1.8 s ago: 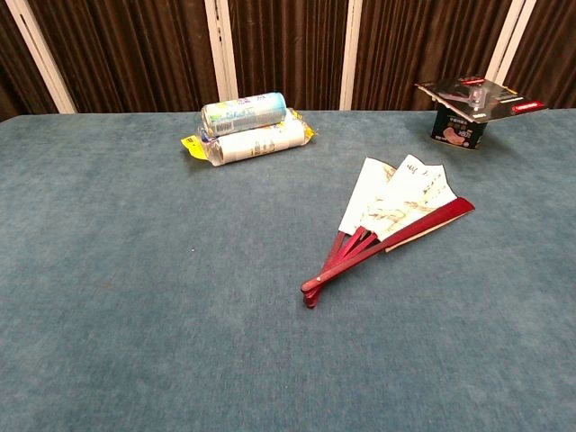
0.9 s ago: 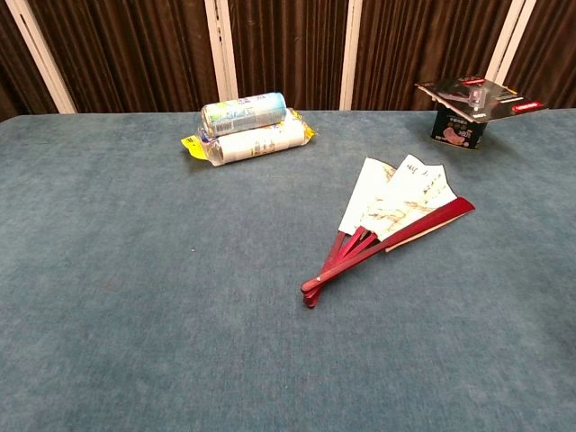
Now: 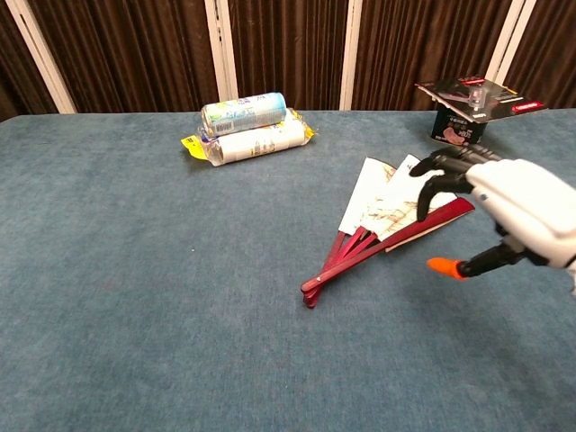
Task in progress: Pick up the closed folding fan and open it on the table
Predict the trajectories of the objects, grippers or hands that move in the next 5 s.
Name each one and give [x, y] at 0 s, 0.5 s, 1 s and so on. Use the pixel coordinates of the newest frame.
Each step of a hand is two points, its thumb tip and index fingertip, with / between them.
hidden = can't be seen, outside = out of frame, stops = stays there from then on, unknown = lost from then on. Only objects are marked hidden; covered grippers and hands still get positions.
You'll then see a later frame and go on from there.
red and white folding fan: [394, 214] [394, 214] [394, 214] [394, 214] [394, 214] [396, 214] [398, 214] [400, 204] [396, 184] [368, 143] [347, 91]
right hand: [429, 263]/[421, 219] [393, 274]/[389, 238] [382, 272]/[382, 241] [370, 273]/[373, 245] [359, 273]/[363, 246] [353, 268]/[357, 246] [348, 262]/[354, 246] [346, 237]/[354, 222] [340, 184]/[352, 172] [328, 114]/[347, 104] [317, 50]/[339, 36]

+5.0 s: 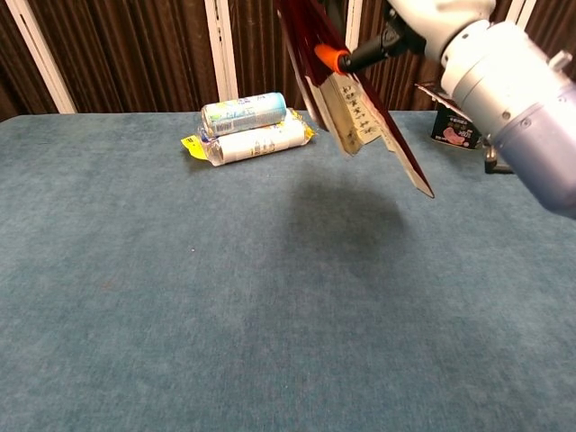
red and white folding fan: [347, 91] [328, 82] [322, 81] [315, 81] [311, 81] [314, 80] [307, 80] [293, 72] [295, 72] [322, 65] [353, 83]
left hand: outside outside outside [199, 77]/[213, 35] [241, 88]/[248, 53] [238, 69]/[223, 55] [246, 95]/[254, 67] [242, 75]/[246, 47] [221, 50]/[222, 21] [202, 16]/[198, 1] [200, 36]/[199, 19]
right hand: [317, 50]/[339, 36] [292, 20]/[314, 8] [280, 18]/[303, 6] [269, 15]/[292, 3] [263, 12]/[286, 2] [265, 10]/[289, 1] [257, 9]/[282, 0] [269, 13]/[294, 2] [310, 31]/[337, 16] [364, 51]/[392, 32] [401, 80]/[427, 61]

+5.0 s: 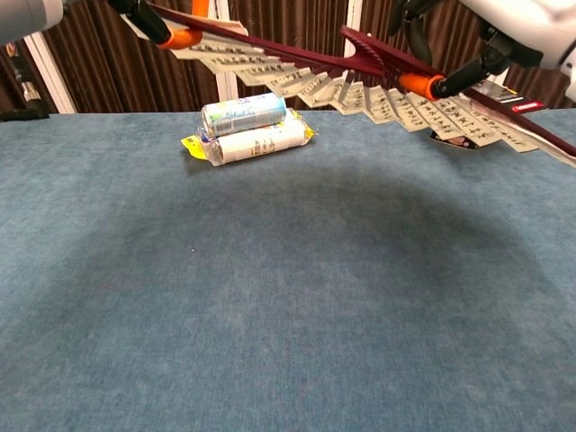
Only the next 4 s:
red and white folding fan: [353, 83] [356, 111] [358, 130] [364, 142] [371, 155] [380, 177] [385, 205] [385, 221] [385, 237]
left hand: [200, 36]/[199, 19] [205, 69]/[204, 53] [204, 93]/[204, 78] [195, 107]/[208, 73] [187, 119]/[211, 69] [179, 125]/[209, 62] [168, 121]/[203, 45] [152, 120]/[189, 36] [140, 119]/[178, 31]
right hand: [401, 80]/[427, 61] [407, 108]/[430, 90] [409, 129]/[436, 112] [414, 133]/[436, 118] [422, 141]/[440, 127] [441, 172]/[441, 139] [469, 230]/[400, 132] [485, 254]/[395, 160] [499, 266]/[400, 181]

